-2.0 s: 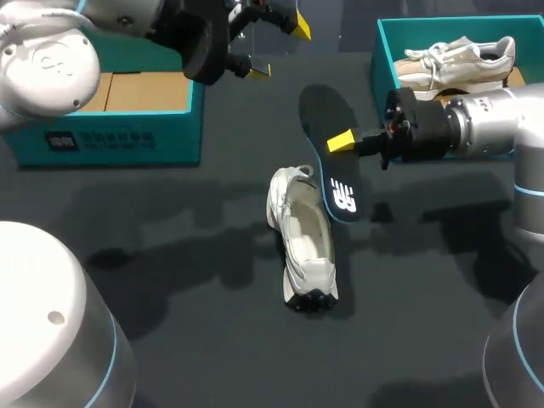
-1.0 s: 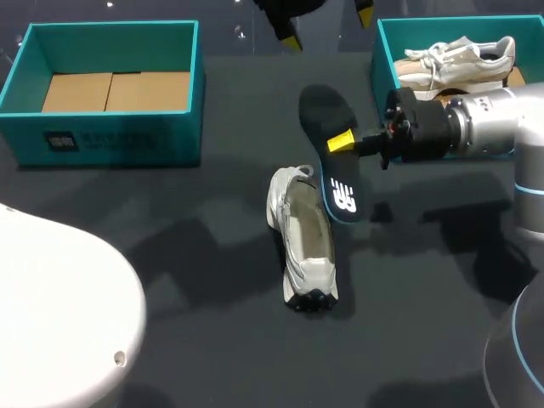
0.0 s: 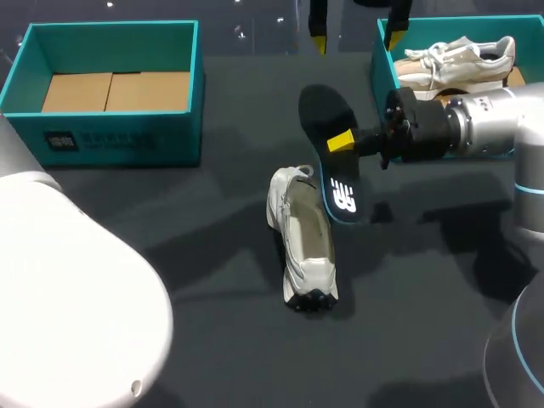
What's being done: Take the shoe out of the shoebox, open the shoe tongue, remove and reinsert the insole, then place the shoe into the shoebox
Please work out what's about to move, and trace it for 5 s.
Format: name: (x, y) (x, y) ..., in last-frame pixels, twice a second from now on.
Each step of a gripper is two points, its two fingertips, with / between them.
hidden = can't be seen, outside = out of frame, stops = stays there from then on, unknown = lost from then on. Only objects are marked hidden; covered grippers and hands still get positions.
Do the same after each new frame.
black insole with blue edge: (332, 153) (332, 153) (332, 153) (332, 153) (332, 153) (331, 152) (329, 150) (323, 153) (318, 156) stops
robot's left gripper: (382, 48)/(325, 52) (368, 22)/(308, 36) (330, 39)/(274, 62) (309, 46)/(263, 79) (296, 45)/(263, 87) (290, 66)/(266, 109) (288, 84)/(271, 128) (296, 109)/(288, 139) (304, 121)/(298, 143) (312, 127)/(307, 145) (320, 129)/(315, 146)
robot's right gripper: (327, 149)/(327, 151) (327, 149)/(327, 151) (327, 149)/(327, 151) (327, 149)/(327, 151) (327, 149)/(327, 151) (327, 149)/(327, 151) (323, 145)/(323, 147) (316, 148)/(316, 150) (310, 150)/(310, 152) stops

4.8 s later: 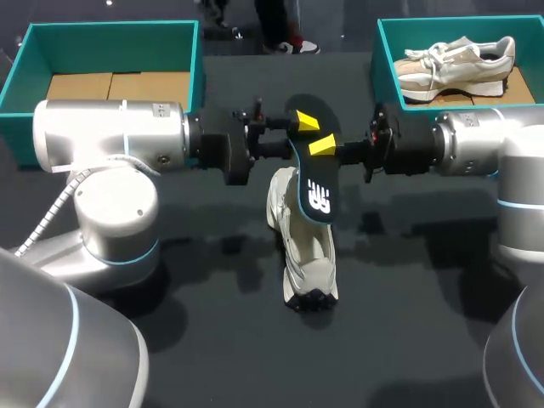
black insole with blue edge: (314, 158) (314, 158) (313, 158) (300, 157) (277, 163) (261, 169) (267, 181) (270, 194) (268, 212) (268, 238) (276, 253)
robot's left gripper: (317, 129)/(312, 145) (324, 133)/(320, 146) (327, 138)/(327, 140) (314, 135)/(313, 138) (290, 141)/(290, 144) (274, 148)/(273, 151) (284, 167)/(282, 170) (278, 178)/(276, 181) (281, 216)/(279, 219) (279, 234)/(278, 237) (286, 248)/(285, 252)
robot's right gripper: (309, 152)/(309, 154) (309, 152)/(309, 154) (310, 152)/(309, 154) (331, 154)/(327, 172) (347, 156)/(340, 176) (360, 179)/(356, 177) (365, 191)/(364, 178) (373, 217)/(370, 187) (364, 256)/(354, 216) (357, 276)/(347, 233) (350, 274)/(346, 233)

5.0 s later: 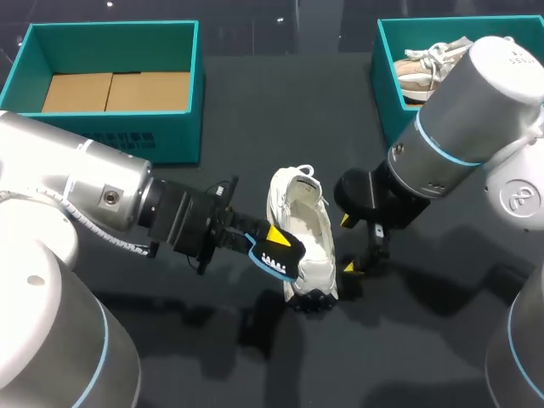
black insole with blue edge: (276, 253) (290, 254) (300, 256) (310, 258) (315, 255) stops
robot's left gripper: (286, 248)/(285, 252) (300, 249)/(298, 252) (305, 251)/(303, 254) (316, 253)/(314, 256) (323, 252)/(322, 255) (331, 252)/(330, 256) (330, 246)/(330, 249) stops

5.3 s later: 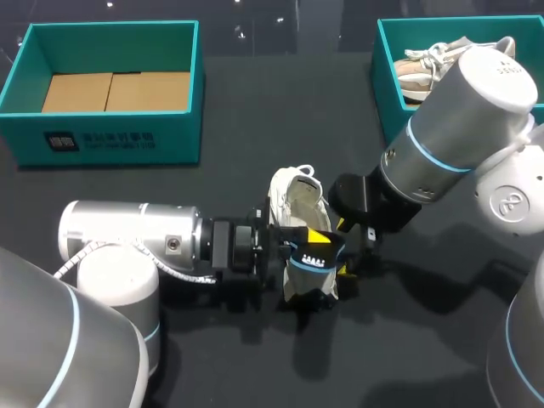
black insole with blue edge: (316, 251) (314, 249) (313, 245) (312, 241) (312, 236) (315, 236) (313, 239) (313, 239) (319, 237) (322, 231) (321, 230)
robot's left gripper: (329, 245)/(329, 248) (327, 244)/(327, 247) (326, 241)/(326, 244) (323, 235)/(323, 238) (321, 232)/(321, 234) (323, 231)/(323, 234) (328, 226)/(328, 242) (325, 229)/(324, 244) (324, 236)/(324, 239) (324, 233)/(324, 236) (330, 229)/(329, 241)

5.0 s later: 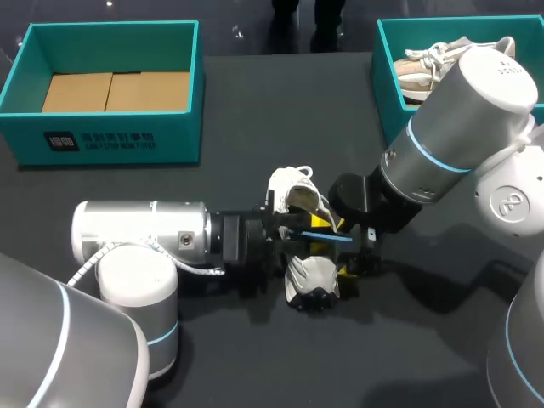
robot's left gripper: (330, 229)/(329, 241) (324, 240)/(324, 242) (326, 237)/(326, 240) (329, 230)/(328, 245) (324, 246)/(324, 249) (320, 240)/(320, 243) (326, 236)/(324, 248) (320, 249)/(320, 251) (319, 239)/(318, 242) (320, 230)/(318, 249) (321, 243)/(319, 257)

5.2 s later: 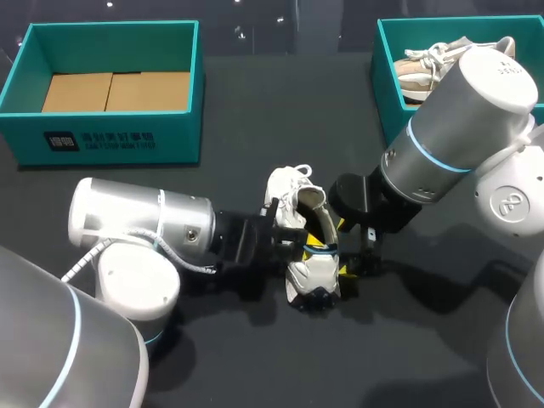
robot's left gripper: (320, 249)/(320, 252) (316, 236)/(315, 238) (325, 235)/(323, 245) (321, 242)/(318, 254) (316, 249)/(311, 261) (309, 242)/(303, 252) (296, 241)/(288, 252) (268, 233)/(266, 235) (254, 223)/(253, 224) (256, 220)/(256, 220) (270, 215)/(269, 215)
robot's right gripper: (343, 277)/(341, 237) (343, 277)/(341, 237) (343, 277)/(341, 237) (343, 277)/(341, 237) (343, 277)/(341, 237) (348, 276)/(347, 236) (378, 272)/(377, 232) (412, 276)/(410, 234) (420, 279)/(419, 236) (430, 282)/(431, 239) (440, 285)/(441, 242)

